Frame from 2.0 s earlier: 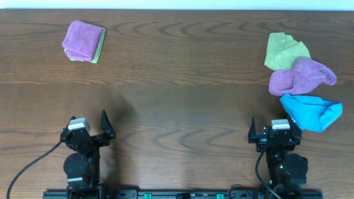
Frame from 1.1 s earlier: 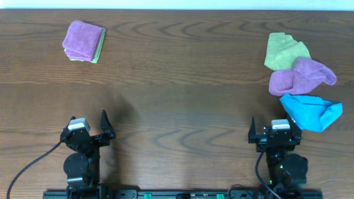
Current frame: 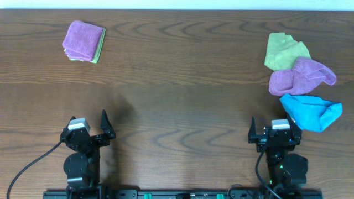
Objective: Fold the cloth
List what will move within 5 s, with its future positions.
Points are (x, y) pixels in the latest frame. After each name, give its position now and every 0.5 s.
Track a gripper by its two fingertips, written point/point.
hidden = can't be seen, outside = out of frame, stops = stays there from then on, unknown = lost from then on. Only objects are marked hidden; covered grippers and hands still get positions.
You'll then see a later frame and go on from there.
blue cloth: (311, 112) (311, 112) (311, 112) (311, 112) (311, 112) (311, 112) (299, 99) (267, 79) (231, 75) (195, 71) (197, 61)
robot's right gripper: (254, 118)/(286, 116) (254, 118)/(286, 116) (254, 117)/(286, 115) (270, 106)/(303, 113) (285, 88)/(314, 102) (281, 106)/(297, 114) (297, 93)/(297, 93) (255, 29)/(255, 29) (205, 65)/(205, 65) (189, 50)/(189, 50) (199, 15)/(199, 15)

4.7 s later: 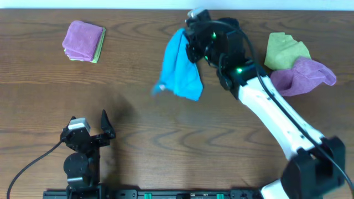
blue cloth: (180, 69) (208, 56) (203, 58) (149, 84) (149, 84) (149, 84) (149, 84) (149, 84) (149, 84) (151, 88) (159, 97)
robot's right gripper: (185, 29)/(185, 29) (218, 9)/(218, 9) (228, 12)/(228, 12) (169, 75)/(184, 53) (172, 93)/(181, 82) (167, 93)/(176, 76) (171, 94)/(176, 84) (168, 97)/(173, 87) (171, 97)/(172, 96) (176, 111)/(176, 111) (177, 129)/(190, 116)

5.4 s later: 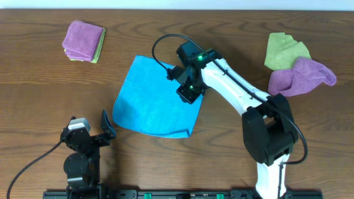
robot's left gripper: (76, 117)/(104, 111) (76, 117)/(104, 111) (77, 117)/(105, 111) (87, 117)/(106, 108) (85, 118)/(102, 108) (108, 112)/(112, 111) (114, 93)/(114, 93) (108, 57)/(130, 58) (131, 68)/(131, 68) (143, 61)/(143, 61) (144, 69)/(144, 69)
robot's right gripper: (185, 100)/(189, 96) (197, 99)/(197, 99) (203, 105)/(203, 105) (220, 165)/(243, 143) (216, 164)/(237, 147) (218, 147)/(242, 133) (214, 124)/(225, 119) (214, 113)/(227, 107) (218, 104)/(218, 104) (233, 90)/(233, 90) (209, 97)/(209, 97)

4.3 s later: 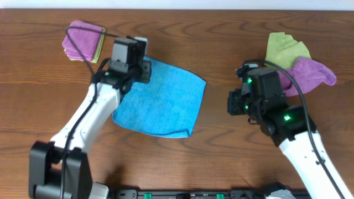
robot's left gripper: (144, 64)/(144, 65) (144, 65)/(144, 66) (137, 69)/(138, 69) (127, 68)/(127, 68) stops
robot's right gripper: (232, 94)/(232, 94) (220, 94)/(220, 94) (193, 111)/(193, 111) (183, 126)/(183, 126) (182, 137)/(182, 137) (183, 139)/(183, 139) (178, 133)/(178, 133) (183, 136)/(183, 136) (180, 140)/(180, 140) stops

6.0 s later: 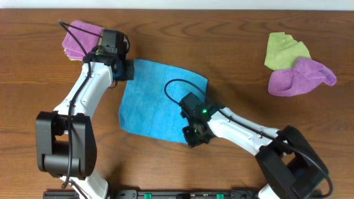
blue cloth: (163, 101) (168, 101) (169, 101) (169, 101) (169, 101) (169, 101) (169, 101) (169, 101) (169, 101) (171, 98) (171, 96)
robot's left gripper: (123, 73)/(124, 73) (124, 84)/(124, 84) (122, 90)/(123, 90) (135, 131)/(136, 131) (127, 135)/(137, 131) (131, 133)/(137, 131) (132, 132)/(136, 130) (134, 131)/(135, 131) (137, 130)/(137, 130) (138, 113)/(139, 113) (138, 104)/(138, 104)
robot's right gripper: (194, 140)/(194, 140) (205, 133)/(205, 133) (208, 122)/(208, 122) (207, 130)/(218, 129) (208, 136)/(219, 137) (206, 138)/(216, 139) (203, 136)/(211, 138) (205, 136)/(206, 136) (199, 136)/(209, 139) stops

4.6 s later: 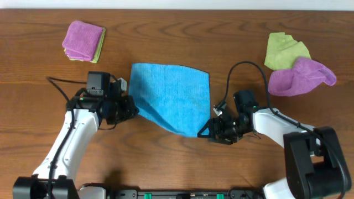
blue cloth: (171, 98) (171, 95) (171, 95) (172, 95) (172, 95) (171, 93) (170, 91) (170, 87) (170, 83) (170, 77) (171, 78)
robot's left gripper: (138, 110)/(138, 110) (138, 103)/(138, 103) (138, 103)/(138, 103) (138, 103)/(138, 103) (138, 103)/(138, 103) (138, 103)/(138, 103) (133, 103)/(133, 103) (130, 99)/(131, 99) (134, 80)/(135, 80) (136, 59)/(136, 58) (136, 67)/(137, 67)
robot's right gripper: (199, 136)/(209, 140) (199, 135)/(209, 141) (195, 136)/(202, 143) (196, 135)/(203, 142) (201, 132)/(206, 137) (205, 132)/(205, 132) (209, 114)/(209, 114) (201, 98)/(201, 98) (208, 85)/(208, 85) (207, 68)/(207, 68) (209, 73)/(209, 73)

